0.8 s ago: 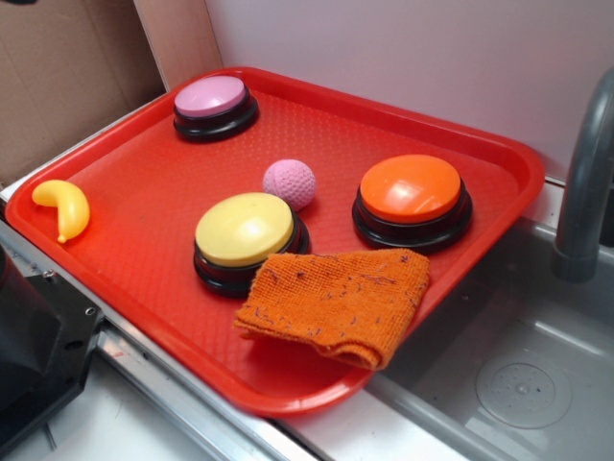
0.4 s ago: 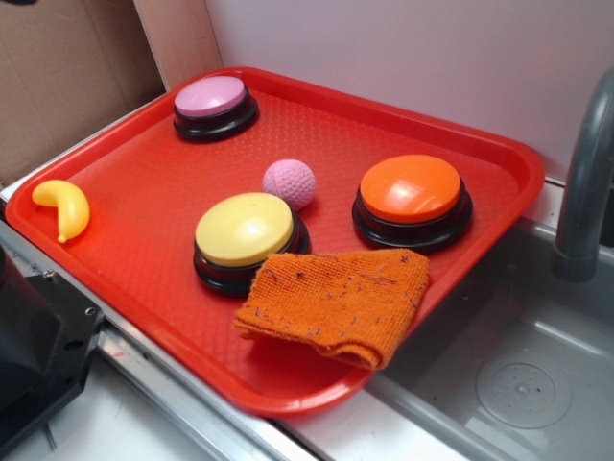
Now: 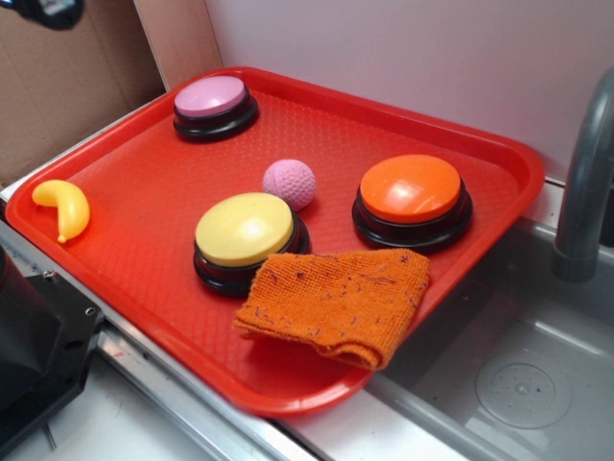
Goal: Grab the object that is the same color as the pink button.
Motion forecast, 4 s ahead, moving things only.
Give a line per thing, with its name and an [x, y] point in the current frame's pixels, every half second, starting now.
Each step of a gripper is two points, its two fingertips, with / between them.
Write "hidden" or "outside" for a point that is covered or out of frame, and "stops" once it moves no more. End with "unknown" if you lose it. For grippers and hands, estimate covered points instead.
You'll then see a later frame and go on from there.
pink dimpled ball: [290, 185] [290, 185] [290, 185] [290, 185] [290, 185] [292, 187] [294, 188] [234, 127] [199, 90]
robot's right gripper: [30, 7]/[73, 22] [128, 35]/[174, 48] [210, 88]/[257, 107] [246, 133]/[290, 155] [259, 163]/[304, 186] [277, 174]/[319, 197] [285, 181]/[310, 194] [255, 152]/[277, 165] [154, 49]/[178, 62]

